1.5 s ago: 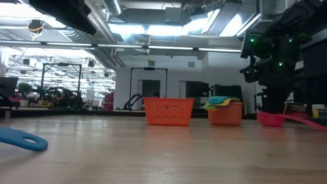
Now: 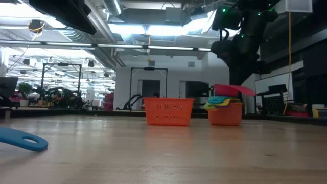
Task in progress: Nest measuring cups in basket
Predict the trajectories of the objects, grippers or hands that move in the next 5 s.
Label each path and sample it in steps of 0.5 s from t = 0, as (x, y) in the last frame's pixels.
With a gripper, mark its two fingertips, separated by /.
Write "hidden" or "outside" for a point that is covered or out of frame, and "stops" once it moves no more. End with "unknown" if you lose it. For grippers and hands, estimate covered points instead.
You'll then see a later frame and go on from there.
pink measuring cup: (231, 90) (232, 95) (231, 100) (229, 100) (225, 99) stops
blue measuring cup: (20, 139) (20, 139) (20, 139) (20, 139) (20, 139) (20, 139) (20, 139) (20, 139) (20, 139) (20, 139) (29, 128)
robot's left gripper: (95, 31)/(91, 28) (95, 31)/(91, 28) (95, 31)/(91, 28) (95, 31)/(91, 28) (95, 31)/(91, 28) (94, 31)/(90, 28) (48, 28)/(44, 18) outside outside outside outside
robot's right gripper: (232, 90)/(232, 90) (232, 93)/(234, 93) (239, 89)/(242, 90) (256, 91)/(259, 91) (235, 96)/(239, 99) (228, 82)/(231, 85) (234, 59)/(235, 64) stops

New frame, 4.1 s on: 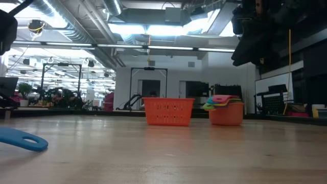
blue measuring cup: (20, 139) (20, 139) (31, 126) (41, 112) (166, 58) (230, 59) (238, 119) (231, 128) stops
robot's left gripper: outside outside outside (4, 130)/(3, 130) (166, 65)/(165, 65) (217, 76)/(217, 76) (218, 100)/(216, 101) (223, 94)/(221, 95) (211, 20)/(210, 15) outside (126, 16)/(121, 11)
robot's right gripper: (233, 60)/(234, 65) (233, 60)/(234, 65) (233, 60)/(234, 65) (233, 60)/(234, 65) (233, 60)/(234, 65) (233, 60)/(234, 64) (233, 60)/(234, 64) (233, 60)/(234, 64) (219, 31)/(218, 36) (198, 6)/(197, 12) (198, 67)/(196, 70)

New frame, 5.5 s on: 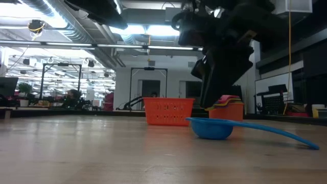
blue measuring cup: (231, 129) (231, 129) (231, 129) (231, 129) (234, 118) (245, 70) (245, 59) (240, 81) (235, 86) (230, 91) (231, 97)
robot's right gripper: (206, 107)/(203, 108) (203, 108)/(200, 110) (203, 115)/(200, 116) (204, 131)/(201, 130) (203, 132)/(202, 132) (215, 72)/(215, 72) (237, 63)/(237, 63) (237, 86)/(238, 86) (234, 89)/(235, 89) (228, 87)/(230, 88) (227, 87)/(232, 88)

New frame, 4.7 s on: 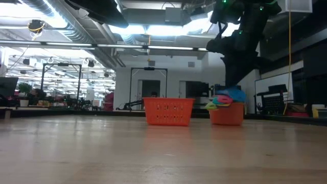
blue measuring cup: (230, 95) (232, 98) (227, 98) (222, 98) stops
robot's left gripper: (127, 25)/(123, 20) (127, 25)/(123, 20) (139, 26)/(137, 21) (140, 28)/(138, 24) stops
robot's right gripper: (228, 87)/(230, 88) (231, 88)/(235, 89) (253, 93)/(257, 93) (229, 104)/(234, 107) (234, 106)/(239, 109) (254, 106)/(258, 110) (253, 104)/(257, 108) (243, 97)/(250, 105) (243, 81)/(247, 97) (256, 84)/(265, 102) (276, 102)/(286, 115)

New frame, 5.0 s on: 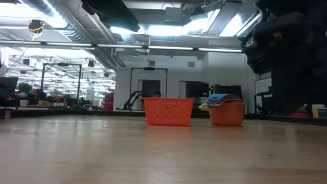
robot's left gripper: (139, 29)/(138, 24) (139, 29)/(138, 24) (139, 29)/(138, 24) (139, 29)/(138, 24) (139, 29)/(138, 24) (139, 29)/(138, 24) (139, 29)/(138, 24) (139, 29)/(138, 24) (153, 18)/(153, 13) (164, 37)/(167, 33) (187, 71)/(190, 69)
robot's right gripper: (276, 102)/(286, 115) (302, 112)/(315, 126) (261, 100)/(274, 120) (233, 91)/(243, 108) (217, 93)/(225, 109) (205, 94)/(213, 109) stops

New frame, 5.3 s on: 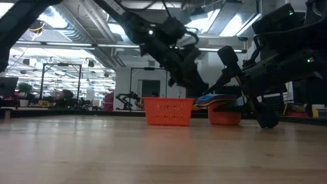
pink measuring cup: (218, 101) (222, 100) (226, 99) (227, 98) (227, 96) (225, 86) (208, 47) (193, 45) (184, 70) (185, 74) (186, 74)
blue measuring cup: (215, 98) (219, 97) (223, 96) (223, 96) (223, 95) (222, 85) (205, 45) (190, 43) (182, 68) (183, 73) (183, 72)
teal measuring cup: (219, 102) (223, 102) (226, 101) (227, 100) (227, 98) (225, 88) (207, 49) (191, 48) (182, 74) (183, 77) (183, 77)
yellow measuring cup: (219, 104) (223, 103) (227, 103) (228, 102) (228, 101) (226, 90) (208, 52) (192, 51) (183, 76) (184, 80) (184, 79)
green measuring cup: (217, 107) (220, 106) (224, 106) (224, 105) (224, 103) (222, 93) (204, 54) (188, 53) (179, 79) (179, 83) (180, 82)
orange measuring cup: (224, 113) (228, 112) (230, 111) (230, 110) (228, 107) (225, 97) (206, 61) (188, 61) (178, 87) (178, 91) (179, 90)
robot's left gripper: (202, 89)/(205, 86) (205, 104)/(208, 103) (209, 104)/(212, 104) (210, 104)/(212, 103) (207, 100)/(210, 99) (193, 83)/(194, 82) (171, 26)/(171, 22) outside stops
robot's right gripper: (204, 95)/(212, 110) (204, 94)/(212, 108) (204, 93)/(212, 108) (206, 98)/(211, 106) (207, 100)/(211, 105) (206, 89)/(209, 94) (194, 43)/(195, 50) (172, 45)/(174, 53) (165, 70)/(167, 78) (165, 76)/(168, 83) (165, 76)/(169, 85)

